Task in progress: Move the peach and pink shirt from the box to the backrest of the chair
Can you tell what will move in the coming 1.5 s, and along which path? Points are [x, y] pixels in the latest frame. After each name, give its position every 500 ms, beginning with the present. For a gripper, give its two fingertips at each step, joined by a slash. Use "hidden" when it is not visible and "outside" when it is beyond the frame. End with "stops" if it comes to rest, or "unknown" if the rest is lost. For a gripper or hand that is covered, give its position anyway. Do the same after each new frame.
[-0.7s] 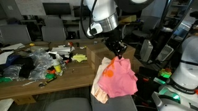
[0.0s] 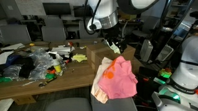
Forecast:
gripper: [111, 45]/[122, 52] [112, 29]/[118, 37] [120, 20]/[121, 27] unknown

